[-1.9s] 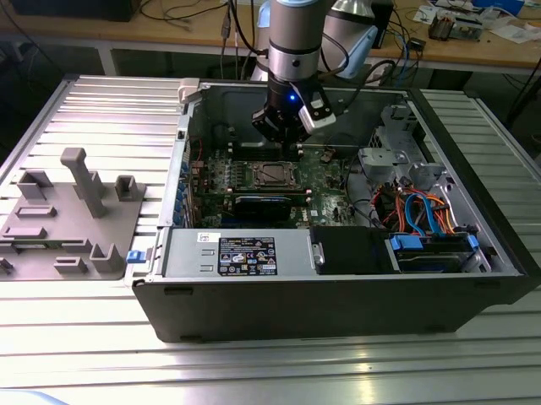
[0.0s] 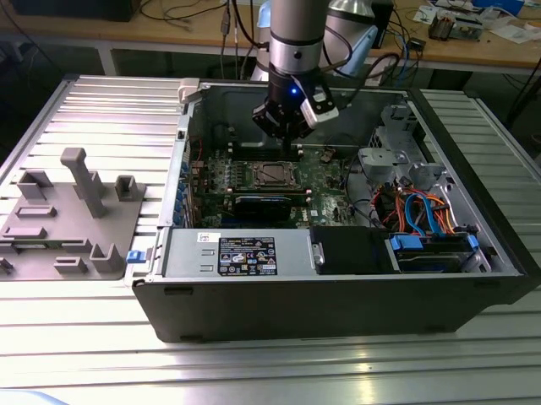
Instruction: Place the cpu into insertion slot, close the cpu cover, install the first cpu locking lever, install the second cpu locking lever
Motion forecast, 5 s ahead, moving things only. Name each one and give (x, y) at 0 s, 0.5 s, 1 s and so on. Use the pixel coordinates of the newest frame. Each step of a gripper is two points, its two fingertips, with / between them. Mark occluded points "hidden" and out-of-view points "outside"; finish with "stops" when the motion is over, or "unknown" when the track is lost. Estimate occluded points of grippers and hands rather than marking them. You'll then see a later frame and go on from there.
gripper: (286, 152)/(285, 152) (286, 154)/(286, 154) (286, 154)/(286, 154) (286, 154)/(286, 154) (287, 162)/(287, 162) (287, 163)/(287, 163) stops

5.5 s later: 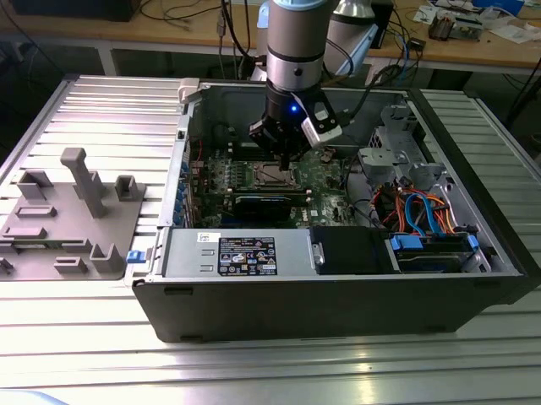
gripper: (284, 167)/(284, 167) (284, 169)/(283, 169) (282, 172)/(282, 172) (278, 173)/(278, 173) (275, 175)/(275, 175) (271, 176)/(270, 176) stops

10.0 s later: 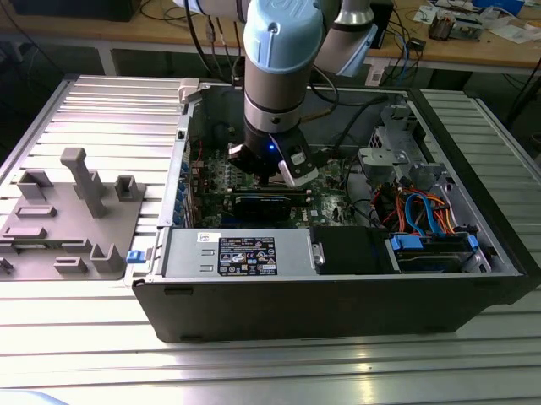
gripper: (264, 181)/(264, 181) (262, 182)/(262, 182) (260, 183)/(260, 183) (258, 184)/(258, 184) (258, 186)/(257, 186) (255, 186)/(255, 186) stops

